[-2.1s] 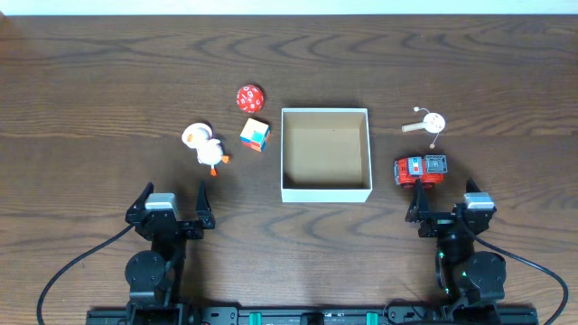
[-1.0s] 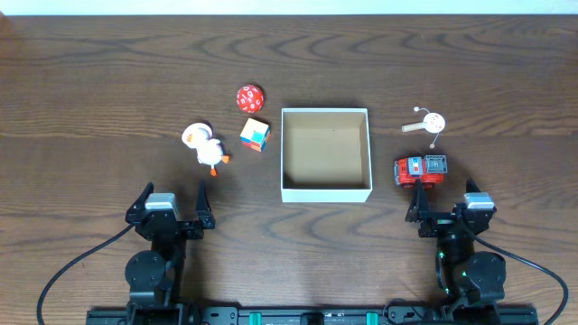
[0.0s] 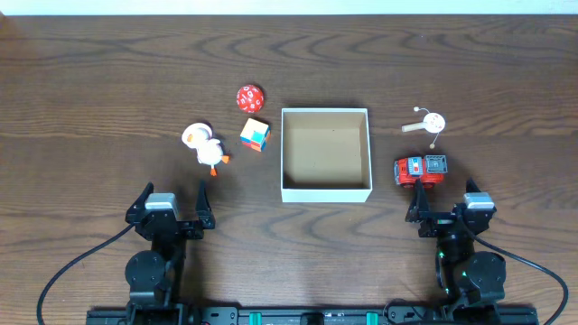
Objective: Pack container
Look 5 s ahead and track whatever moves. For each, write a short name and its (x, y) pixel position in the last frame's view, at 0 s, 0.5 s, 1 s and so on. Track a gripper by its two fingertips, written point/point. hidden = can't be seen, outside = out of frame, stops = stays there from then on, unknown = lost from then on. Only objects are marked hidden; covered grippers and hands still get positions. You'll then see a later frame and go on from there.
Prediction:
robot's right gripper: (418, 180)/(467, 180) (418, 180)/(467, 180) (437, 172)/(490, 176) (441, 131)/(500, 134) (420, 142)/(471, 138) (435, 156)/(435, 156) (416, 193)/(416, 193) (408, 193)/(408, 193) (416, 183)/(416, 183) (413, 188)/(413, 188) (412, 164)/(412, 164)

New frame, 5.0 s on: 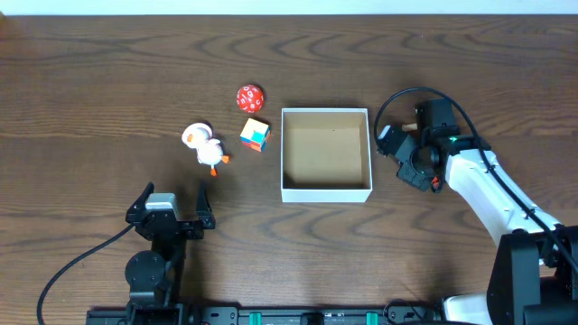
red toy fire truck: (424, 170) (428, 164) (428, 164) (428, 164) (428, 164) (429, 164) (435, 162) (436, 155) (412, 135) (362, 134) (348, 136)
robot's right gripper: (412, 164)/(412, 164) (415, 145)/(415, 145) (455, 131)/(459, 129) (441, 141)/(492, 127) (423, 156)/(466, 140) (420, 164)/(459, 153) (427, 163)/(450, 158) (431, 159)/(451, 156) (409, 137)/(429, 134) (346, 140)/(365, 134) (335, 147)/(354, 146)

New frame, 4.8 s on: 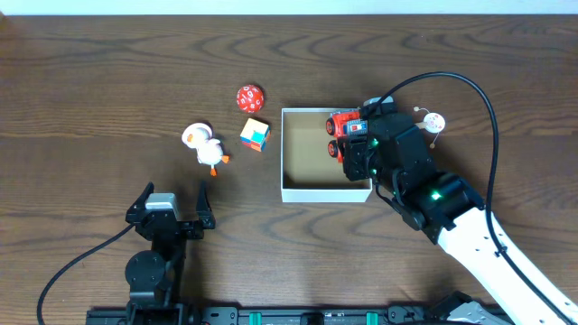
red toy fire truck: (348, 136) hidden hidden hidden hidden (340, 165) hidden hidden hidden hidden hidden
robot's right gripper: (341, 141)/(360, 139) (334, 155)/(354, 154) (341, 158)/(360, 157) (339, 165)/(358, 163) (340, 170)/(359, 168) (336, 168)/(358, 166) (335, 167)/(358, 165) (342, 158)/(342, 158) (333, 156)/(333, 156) (328, 159)/(328, 159) (335, 157)/(335, 157)

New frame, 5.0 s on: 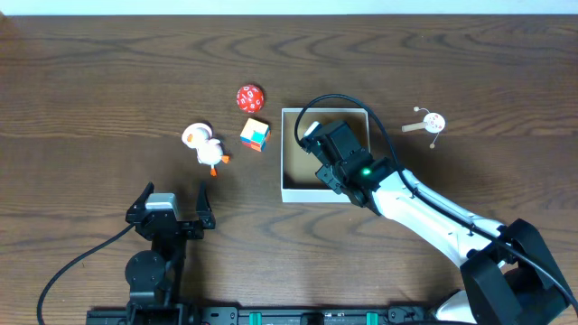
robot's right gripper: (335, 157)/(335, 157) (342, 157)/(342, 157) (342, 151)/(348, 145) (373, 117)/(426, 106) (428, 115)/(483, 121) (426, 121)/(454, 138) (425, 103)/(442, 130) (410, 112)/(421, 136) (407, 100)/(418, 123) (398, 98)/(412, 120) (396, 107)/(414, 128)

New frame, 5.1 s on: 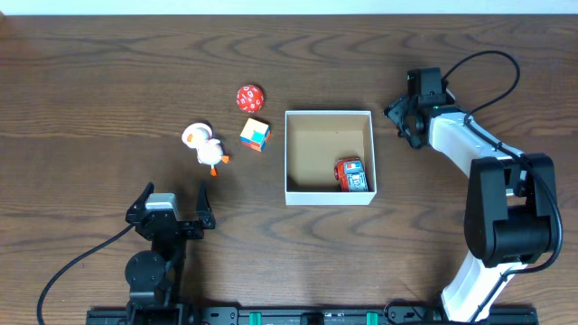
white rattle drum with wooden handle: hidden hidden hidden (424, 122) (424, 122) (424, 122) (429, 118) (440, 108) (419, 98) (352, 83) (331, 107)
robot's right gripper: (397, 112)/(415, 132) (393, 118)/(415, 134) (399, 116)/(425, 125) (430, 129)/(454, 135) (422, 132)/(445, 137) (416, 137)/(438, 142) (423, 136)/(434, 139) (439, 126)/(444, 127) (423, 111)/(428, 111) (363, 110)/(367, 107) (350, 128)/(353, 124)

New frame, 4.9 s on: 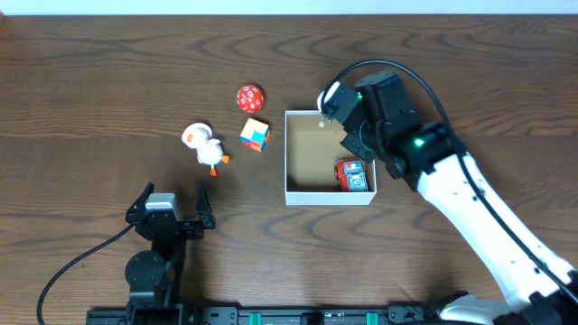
white rattle drum with wooden handle: (331, 107) hidden hidden hidden hidden hidden hidden (354, 153) stops
robot's left gripper: (153, 184)/(201, 182) (153, 184)/(200, 182) (153, 184)/(200, 182) (153, 184)/(201, 182) (153, 184)/(201, 182) (153, 184)/(201, 182) (153, 184)/(200, 182) (153, 184)/(201, 182) (153, 184)/(200, 182) (171, 185)/(218, 190) (170, 131)/(216, 129)
robot's right gripper: (352, 123)/(355, 119) (349, 145)/(352, 140) (357, 142)/(364, 130) (347, 145)/(363, 123) (350, 151)/(366, 135) (347, 161)/(366, 145) (341, 142)/(371, 125) (400, 127)/(448, 123) stops

